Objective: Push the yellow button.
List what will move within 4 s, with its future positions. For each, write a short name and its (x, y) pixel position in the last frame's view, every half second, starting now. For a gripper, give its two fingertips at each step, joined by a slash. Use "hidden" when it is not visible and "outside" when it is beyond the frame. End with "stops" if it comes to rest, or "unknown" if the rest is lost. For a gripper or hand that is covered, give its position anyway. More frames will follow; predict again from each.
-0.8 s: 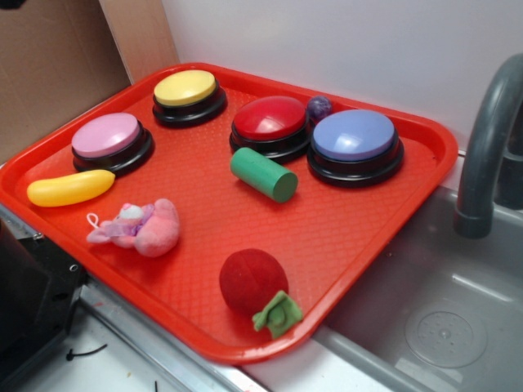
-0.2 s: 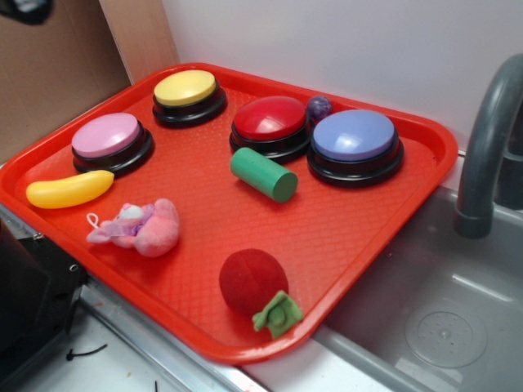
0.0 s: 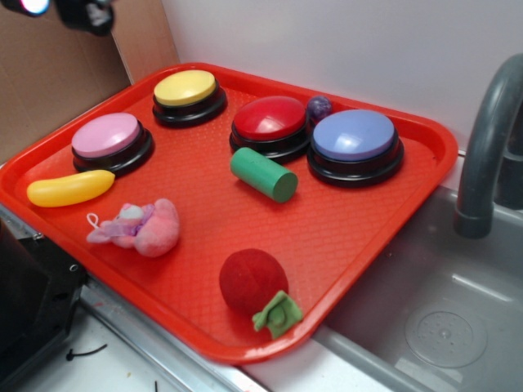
robot's right gripper: (46, 19)/(98, 33) (130, 56)/(183, 63) (151, 88)/(199, 93) (158, 81)/(205, 85) (167, 85)/(212, 87) (143, 78)/(190, 85) (119, 46)/(167, 54) (106, 31)/(157, 39) (98, 24)/(151, 36)

